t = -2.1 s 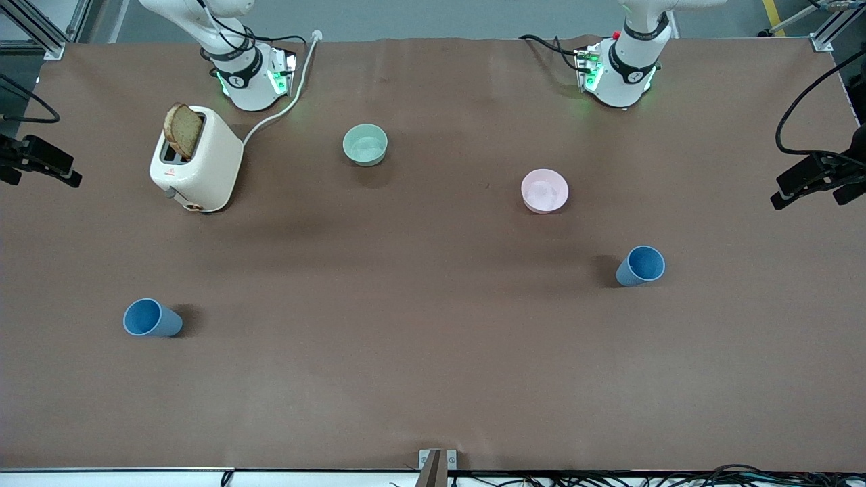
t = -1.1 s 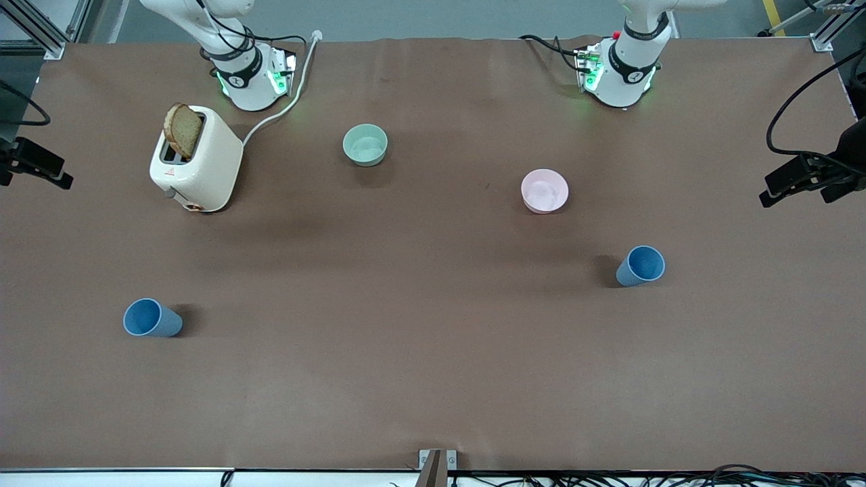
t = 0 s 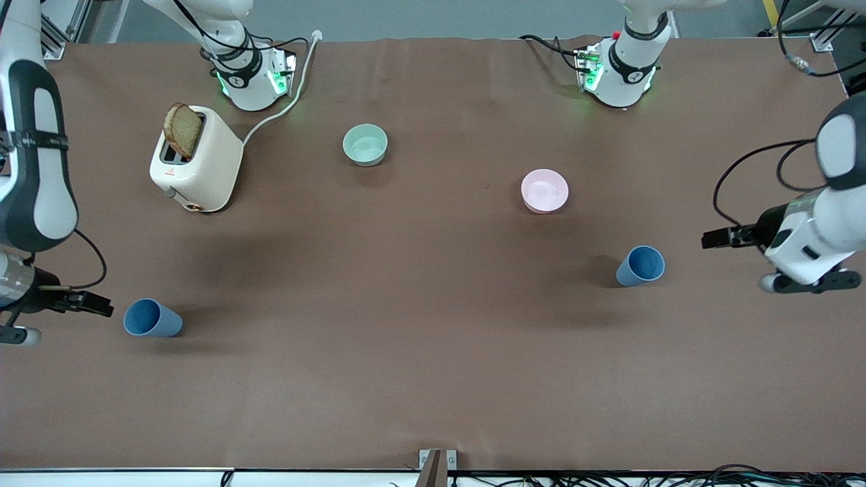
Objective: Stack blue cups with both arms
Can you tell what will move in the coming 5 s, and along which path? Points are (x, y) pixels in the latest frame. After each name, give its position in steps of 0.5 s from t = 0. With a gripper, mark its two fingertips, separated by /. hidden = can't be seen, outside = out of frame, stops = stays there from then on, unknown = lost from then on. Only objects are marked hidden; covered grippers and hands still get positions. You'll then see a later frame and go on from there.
blue cup: (153, 318) (153, 318) (153, 318) (151, 318) (135, 320) (82, 271) (85, 207) (110, 190) (96, 193) stops
blue cup: (641, 266) (641, 266) (641, 266) (642, 267) (641, 271) (606, 277) (506, 258) hidden hidden hidden (418, 235)
robot's left gripper: (707, 242)/(754, 238) (659, 269)/(697, 266) (645, 269)/(681, 266) (649, 268)/(670, 267) (660, 270)/(662, 269) (622, 279)/(624, 279) (518, 262)/(520, 263) (454, 249)/(456, 251) (435, 240)/(437, 241) (426, 237)/(438, 246) (428, 237)/(463, 261)
robot's right gripper: (64, 307)/(106, 311) (97, 310)/(130, 315) (121, 312)/(139, 314) (134, 316)/(139, 317) (113, 319)/(115, 319) (56, 267)/(58, 267) (62, 203)/(65, 203) (86, 186)/(89, 186) (69, 189)/(72, 190) stops

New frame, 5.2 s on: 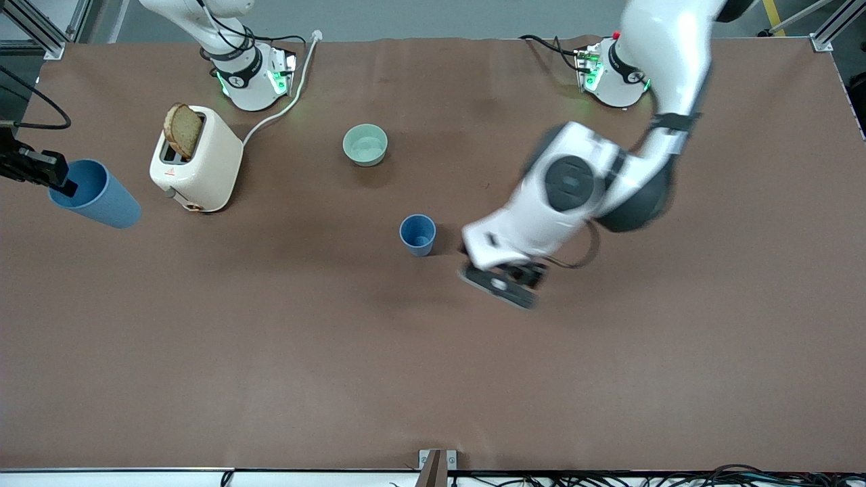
blue cup: (95, 193) (124, 203) (224, 229) (344, 234) (395, 227) (413, 213) (416, 224) stops
robot's left gripper: (472, 262)/(512, 282) (626, 317)/(670, 321) (704, 299)/(758, 301) (780, 259)/(841, 254) (780, 230)/(841, 224) (766, 218)/(825, 212) (757, 217)/(815, 213) (763, 212)/(822, 208) (757, 207)/(816, 203) (751, 200)/(809, 196) (742, 183)/(801, 180)
robot's right gripper: (70, 191)/(73, 191) (92, 200)/(95, 200) (200, 229)/(203, 229) (324, 233)/(327, 233) (378, 226)/(380, 226) (394, 211)/(396, 211) (395, 219)/(397, 219) (383, 227)/(407, 228) (281, 239)/(322, 247) (121, 227)/(165, 236) (18, 173)/(71, 180)

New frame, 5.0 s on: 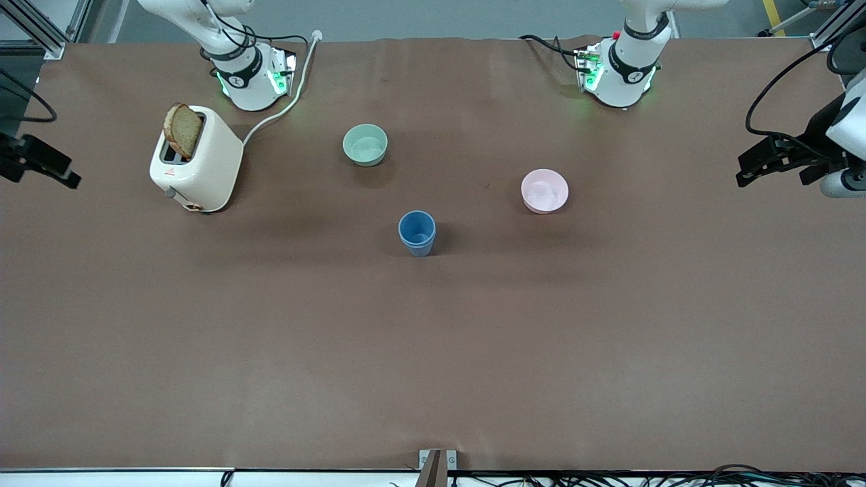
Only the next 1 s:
robot's right gripper: (22, 177)/(75, 183) (12, 155)/(68, 160) (11, 161)/(68, 166)

